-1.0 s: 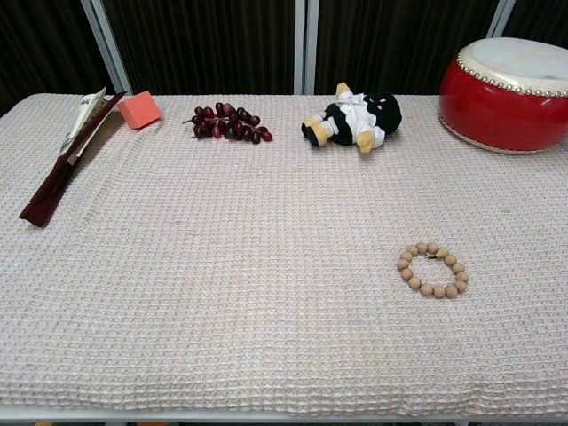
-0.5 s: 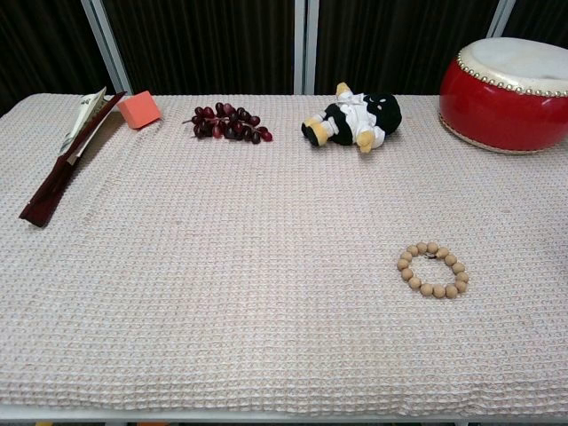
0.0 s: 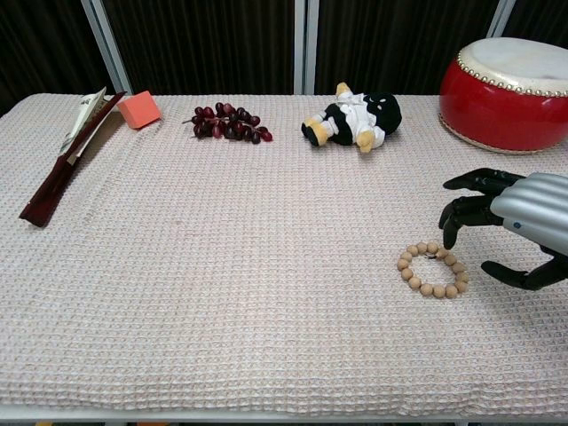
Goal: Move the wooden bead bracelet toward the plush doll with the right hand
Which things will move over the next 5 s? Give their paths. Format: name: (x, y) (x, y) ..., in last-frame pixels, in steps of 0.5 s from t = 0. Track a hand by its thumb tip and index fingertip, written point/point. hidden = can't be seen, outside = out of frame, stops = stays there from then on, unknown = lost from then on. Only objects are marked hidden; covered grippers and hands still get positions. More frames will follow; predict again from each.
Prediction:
wooden bead bracelet: (432, 270) (432, 270) (433, 271) (431, 240) (459, 151) (484, 118) (467, 123) (448, 131) (424, 140) (426, 141) (433, 145)
right robot hand: (483, 265)/(448, 247) (470, 288)/(440, 272) (459, 292)/(449, 284) (453, 233)/(444, 230) (486, 133)/(473, 126) (506, 80)/(465, 77) (482, 98)/(428, 97) (461, 114)/(408, 111) (445, 122)/(387, 120) (455, 136)/(390, 122) (462, 141)/(400, 130)

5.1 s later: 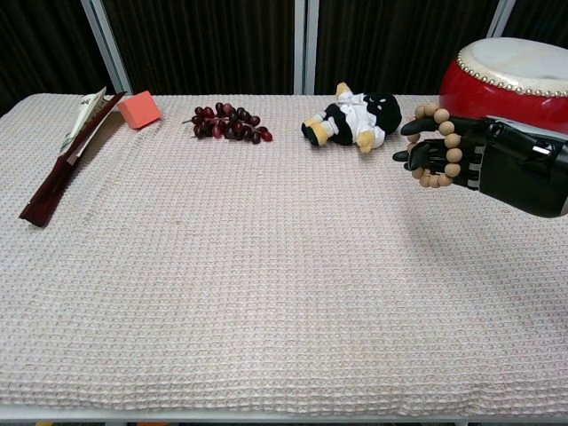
wooden bead bracelet: (434, 146) (434, 147) (433, 151) (438, 152) (449, 152) (457, 149) (461, 135) (466, 114) (456, 113) (433, 151) (379, 202)
right robot hand: (463, 142)/(402, 132) (451, 123)/(402, 135) (454, 131)/(404, 142) (461, 135)/(415, 149) (472, 134)/(433, 156) (480, 136)/(440, 153) (488, 130)/(436, 127) (504, 116)/(438, 95) (515, 119)/(446, 91) (474, 155)/(430, 133) (461, 207)/(437, 172)

